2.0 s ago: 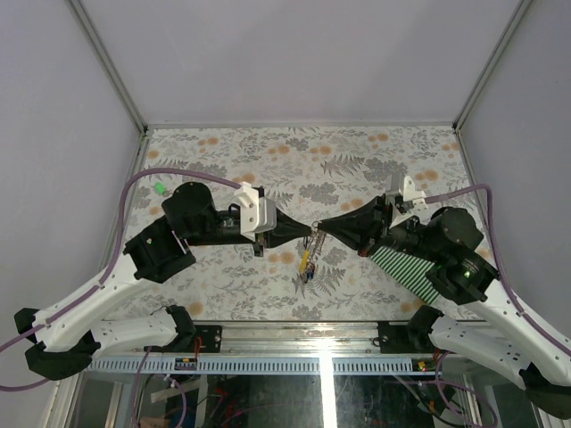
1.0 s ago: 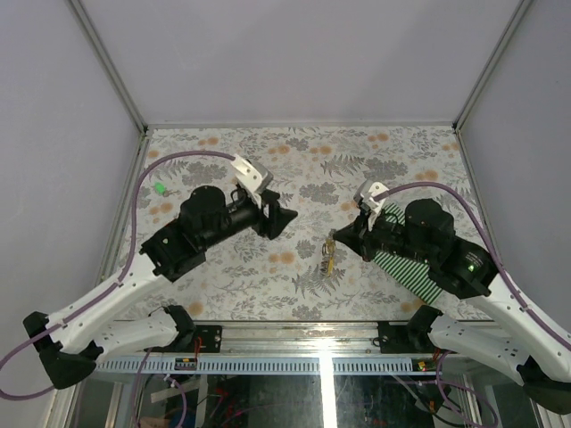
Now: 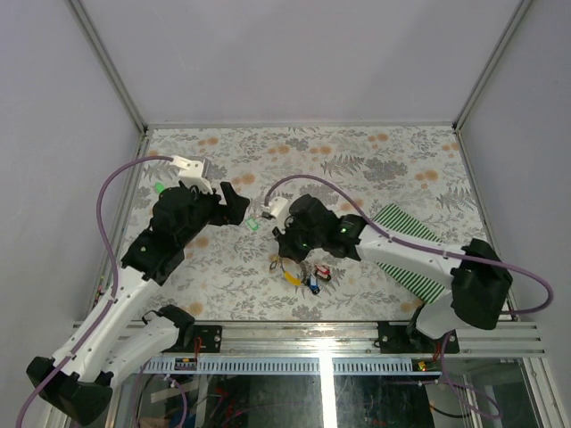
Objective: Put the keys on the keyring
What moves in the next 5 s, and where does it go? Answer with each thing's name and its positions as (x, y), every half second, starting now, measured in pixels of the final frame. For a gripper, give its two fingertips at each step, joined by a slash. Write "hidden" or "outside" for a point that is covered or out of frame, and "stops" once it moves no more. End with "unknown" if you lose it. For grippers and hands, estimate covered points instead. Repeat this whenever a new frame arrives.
large keyring with yellow sleeve and tagged keys: (297, 269) (293, 274) (290, 278) (300, 275) (314, 269) (322, 267) (323, 267) stops
robot's left gripper: (222, 196)/(247, 198) (215, 200)/(241, 201) (217, 211)/(245, 207) (216, 211)/(244, 207) (216, 213)/(244, 208) (216, 218)/(245, 212) (226, 230)/(252, 224) (269, 230)/(286, 232) (291, 250)/(308, 254) (299, 260)/(316, 266) (299, 278)/(316, 285)
robot's right gripper: (281, 254)/(281, 254) (264, 272)/(270, 264) (288, 282)/(293, 276) (294, 283)/(299, 279) (315, 267)/(323, 263) (330, 257)/(343, 252) (332, 247)/(348, 240) (333, 256)/(345, 251) stops

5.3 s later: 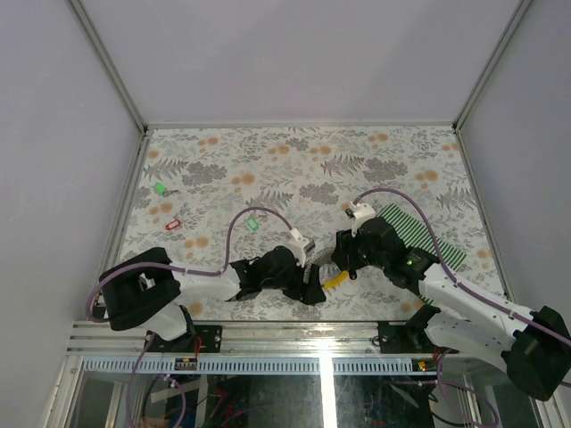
robot's left gripper: (308, 288)/(325, 296) (274, 252)/(295, 255) (248, 251)/(268, 249) (239, 255)/(259, 251) (236, 256)/(257, 252) (236, 257)/(257, 253) (236, 258)/(257, 254) (236, 258)/(257, 254) (237, 259)/(258, 255) stops
robot's right gripper: (333, 257)/(347, 252) (326, 253)/(338, 246) (303, 269)/(309, 262) (302, 273)/(306, 267) (303, 282)/(309, 271) (306, 274)/(310, 268) (311, 264)/(313, 262) (310, 263)/(313, 258) stops

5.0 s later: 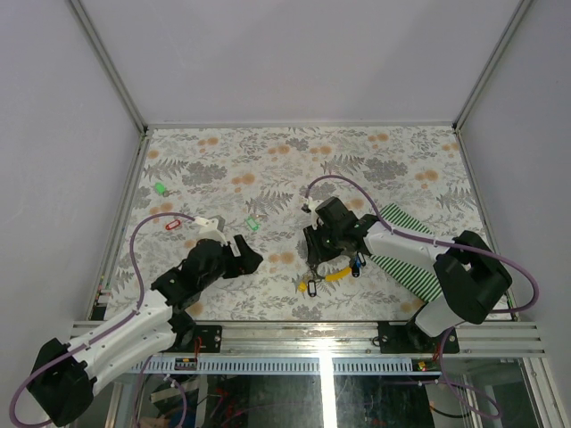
large keyring with yellow sleeve and tagged keys: (329, 266) (329, 266) (329, 266) (329, 266) (329, 266) (331, 261) (328, 260) (325, 257) (323, 250) (322, 245) (323, 243)
robot's left gripper: (240, 261)/(261, 257) (241, 261)/(262, 257) (241, 260)/(262, 257) (241, 260)/(262, 257) (241, 259)/(262, 256) (250, 246)/(269, 249) (272, 228)/(284, 236) (293, 222)/(300, 231) (310, 222)/(316, 236) (320, 223)/(325, 237) (320, 223)/(325, 237)
robot's right gripper: (310, 262)/(317, 258) (311, 264)/(318, 261) (312, 265)/(317, 263) (313, 265)/(315, 264) (314, 265)/(314, 265) (314, 256)/(314, 256) (320, 250)/(320, 250) (327, 240)/(327, 240) (327, 234)/(327, 234) (326, 227)/(326, 227) (328, 224)/(328, 224)

